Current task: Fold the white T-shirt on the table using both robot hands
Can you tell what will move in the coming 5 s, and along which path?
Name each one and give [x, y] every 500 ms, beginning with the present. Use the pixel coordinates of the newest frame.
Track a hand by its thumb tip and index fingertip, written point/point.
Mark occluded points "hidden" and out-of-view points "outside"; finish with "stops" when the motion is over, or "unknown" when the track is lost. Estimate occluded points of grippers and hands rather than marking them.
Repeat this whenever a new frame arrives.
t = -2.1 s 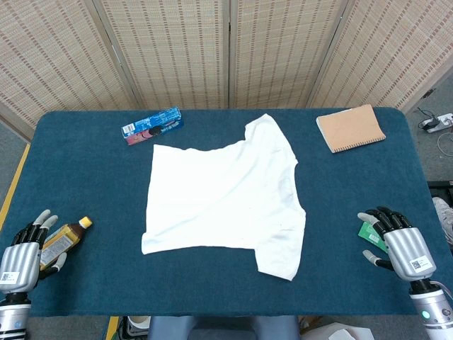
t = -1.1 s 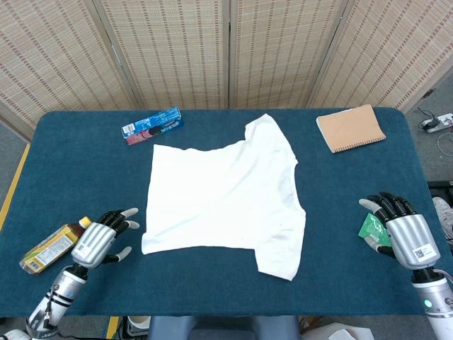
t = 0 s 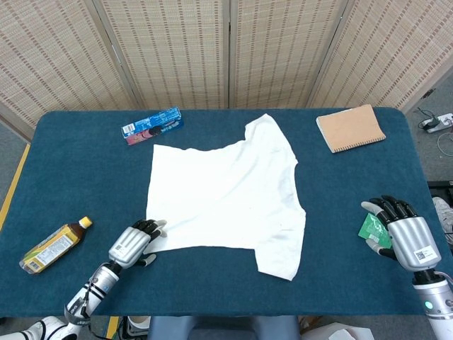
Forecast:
white T-shirt: [231, 198] [231, 198] [231, 198] [231, 198] [231, 198] [231, 198] [231, 198] [231, 198] [231, 197] [229, 196] [223, 205]
left robot hand: [155, 256]/[166, 235] [156, 253]/[164, 233] [155, 246]/[163, 229] [156, 240]/[160, 233] [157, 239]/[161, 233] [159, 239]/[161, 233] [156, 239]/[159, 234] [155, 239]/[158, 233] [154, 238]/[157, 233] [151, 237]/[154, 232] [136, 245]/[139, 239]
right robot hand: [367, 240]/[362, 204] [368, 241]/[364, 205] [367, 240]/[363, 204] [366, 238]/[361, 202] [364, 238]/[360, 203] [329, 249]/[316, 229] [313, 252]/[297, 231] [302, 247]/[285, 229] [295, 247]/[285, 237] [294, 248]/[284, 242] [293, 257]/[284, 249]

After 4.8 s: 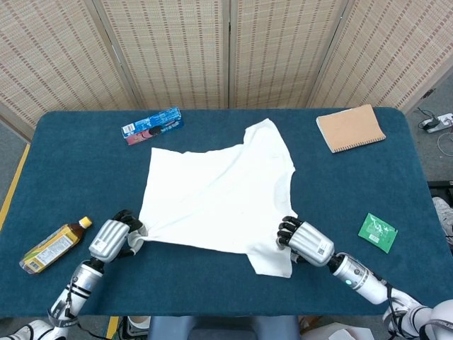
white T-shirt: [226, 200] [219, 216] [215, 237] [212, 249] [211, 254] [214, 244] [214, 238] [214, 234] [214, 231] stops
left robot hand: [142, 240]/[144, 234] [125, 254]/[129, 248] [114, 278]/[118, 272] [108, 293]/[113, 287] [107, 301]/[112, 295] [111, 285]/[115, 280] [125, 258]/[129, 252] [133, 239]/[137, 233] [134, 228]/[139, 221] [131, 224]/[136, 217] [130, 224]/[135, 216]
right robot hand: [290, 254]/[281, 246] [298, 264]/[289, 255] [309, 285]/[299, 275] [308, 301]/[297, 290] [311, 303]/[300, 292] [307, 287]/[298, 276] [303, 269]/[295, 259] [300, 254]/[294, 244] [293, 245]/[288, 235] [288, 240]/[283, 229] [284, 236]/[278, 224]

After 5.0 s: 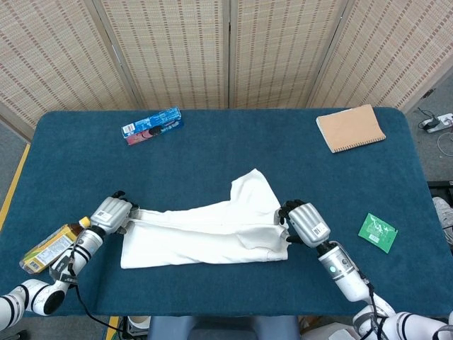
left robot hand: [130, 224]/[135, 216] [130, 224]/[135, 216] [128, 222]/[133, 214] [127, 222]/[134, 210] [115, 223]/[121, 191] [98, 231]/[102, 193] [93, 233]/[96, 195] [91, 235]/[92, 196] [88, 237]/[88, 197] [87, 240]/[86, 199] [86, 239]/[84, 199]
right robot hand: [284, 236]/[278, 224] [283, 235]/[277, 223] [283, 228]/[276, 215] [280, 224]/[274, 210] [278, 219]/[272, 206] [277, 213]/[272, 201] [277, 210]/[271, 198] [279, 211]/[265, 178] [280, 223]/[264, 200] [282, 227]/[271, 212] [279, 227]/[267, 215]

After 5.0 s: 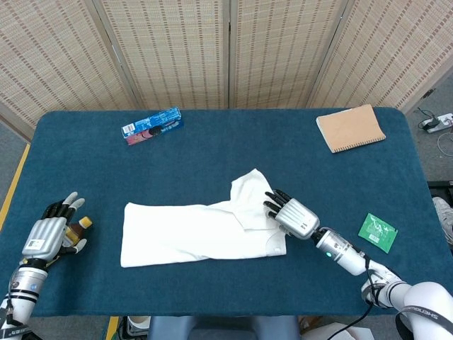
left robot hand: [86, 239]/[84, 199] [85, 240]/[84, 199] [83, 240]/[80, 199] [80, 239]/[77, 199] [77, 241]/[74, 200] [73, 244]/[69, 202] [71, 242]/[69, 200] [82, 235]/[88, 198] [101, 237]/[115, 209] [112, 235]/[129, 212] [115, 235]/[131, 211]
right robot hand: [279, 227]/[267, 215] [275, 227]/[263, 216] [273, 225]/[263, 215] [273, 214]/[265, 200] [267, 201]/[261, 187] [265, 191]/[259, 176] [262, 180]/[253, 150] [271, 174]/[261, 135] [309, 182]/[302, 143] [316, 199]/[309, 165] [323, 215]/[315, 183]

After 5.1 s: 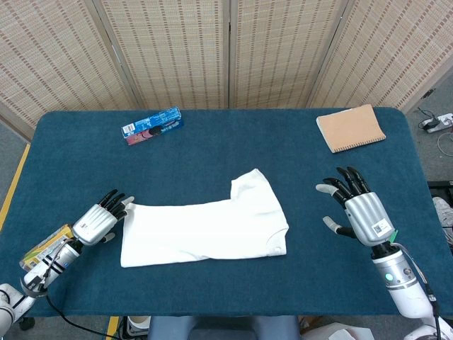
white T-shirt: [210, 225] [210, 225] [210, 225] [210, 225] [211, 225] [209, 225] [195, 225] [190, 224] [205, 225] [219, 222] [223, 222]
left robot hand: [115, 234]/[130, 210] [119, 234]/[134, 212] [124, 237]/[141, 213] [130, 237]/[144, 221] [134, 234]/[142, 226] [131, 232]/[136, 227] [111, 231]/[116, 226] [110, 228]/[115, 223] [146, 220]/[153, 213] [185, 208]/[191, 200] [214, 212]/[222, 205]
right robot hand: [324, 218]/[316, 187] [326, 215]/[320, 186] [330, 214]/[324, 186] [332, 214]/[327, 187] [333, 213]/[329, 189] [333, 212]/[329, 191] [328, 211]/[325, 190] [332, 209]/[328, 188] [343, 207]/[340, 186] [355, 206]/[355, 184] [365, 207]/[365, 186]

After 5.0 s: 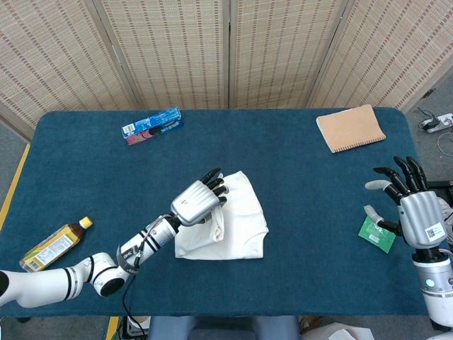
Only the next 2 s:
left robot hand: [214, 212]/[222, 205] [231, 219]/[238, 211] [244, 221]/[253, 209] [240, 221]/[261, 190] [193, 204]/[204, 163]

